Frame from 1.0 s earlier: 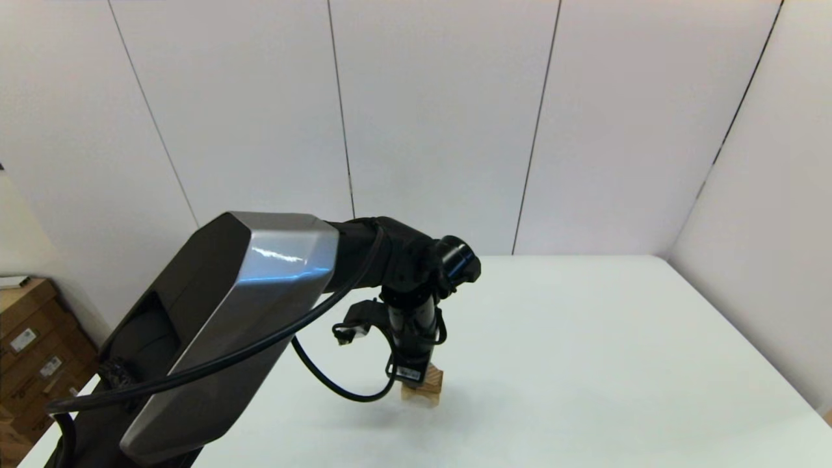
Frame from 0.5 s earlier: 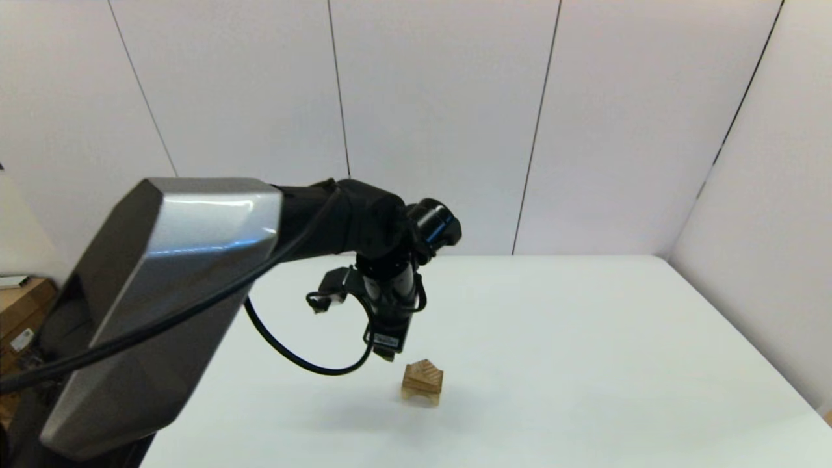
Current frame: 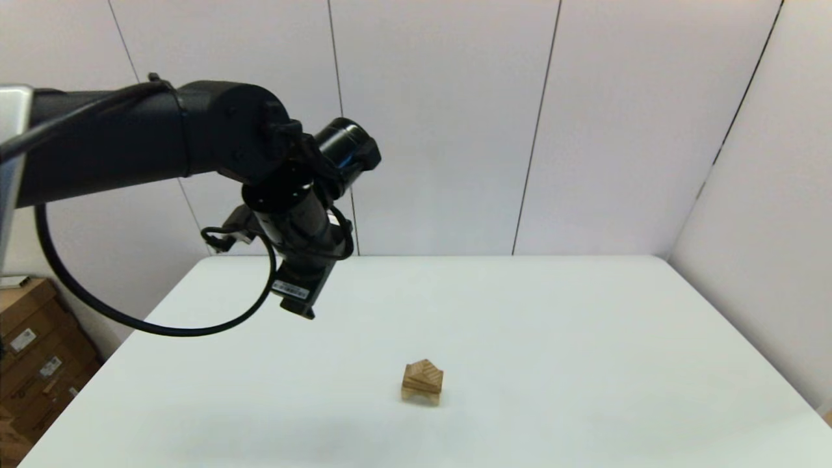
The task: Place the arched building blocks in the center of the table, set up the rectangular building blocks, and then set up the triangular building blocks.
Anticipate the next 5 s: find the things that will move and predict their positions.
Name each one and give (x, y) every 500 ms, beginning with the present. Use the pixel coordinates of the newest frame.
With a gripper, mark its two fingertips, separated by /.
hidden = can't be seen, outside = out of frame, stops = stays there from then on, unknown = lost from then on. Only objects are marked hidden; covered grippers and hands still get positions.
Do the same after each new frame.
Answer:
robot's left gripper: (309, 314)/(339, 257) (220, 297)/(274, 241) (140, 273)/(225, 256) (84, 207)/(173, 217) outside/(36, 137) outside outside outside outside outside outside

